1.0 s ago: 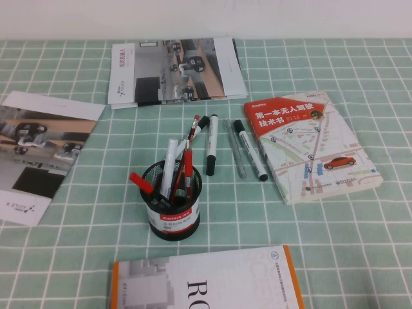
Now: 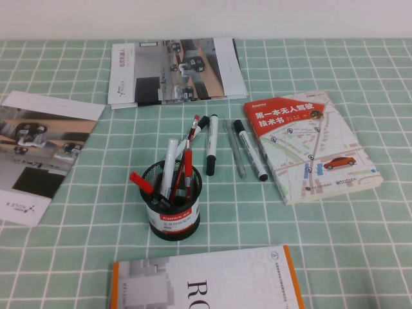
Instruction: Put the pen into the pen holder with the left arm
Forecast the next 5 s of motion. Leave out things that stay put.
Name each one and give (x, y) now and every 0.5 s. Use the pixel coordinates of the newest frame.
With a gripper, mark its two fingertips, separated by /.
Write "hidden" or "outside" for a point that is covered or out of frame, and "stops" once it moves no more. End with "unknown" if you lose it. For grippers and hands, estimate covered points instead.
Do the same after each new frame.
robot's left gripper: outside outside outside outside (7, 164)/(7, 164) (101, 84)/(101, 84) (154, 83)/(154, 83) (182, 118)/(182, 118) (185, 124)/(193, 127) (181, 136)/(194, 143) (181, 140)/(192, 146)

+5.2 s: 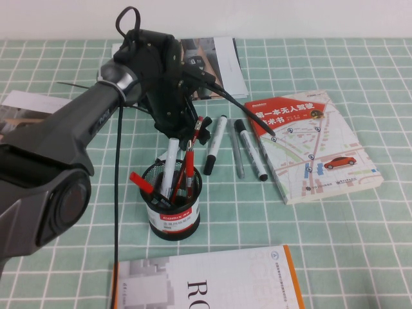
white marker with black cap: (184, 140) (175, 93) (162, 23) hidden (103, 14) (108, 56) (142, 104) (176, 138) (180, 148) (183, 157) (187, 168)
robot's left gripper: (185, 142)/(190, 144) (186, 113)/(190, 116) (177, 9)/(183, 12) outside outside (112, 59)/(121, 63) (142, 113)/(150, 117) (178, 143)/(185, 146) (178, 147)/(184, 150) (174, 158)/(188, 165) (167, 148)/(171, 150)

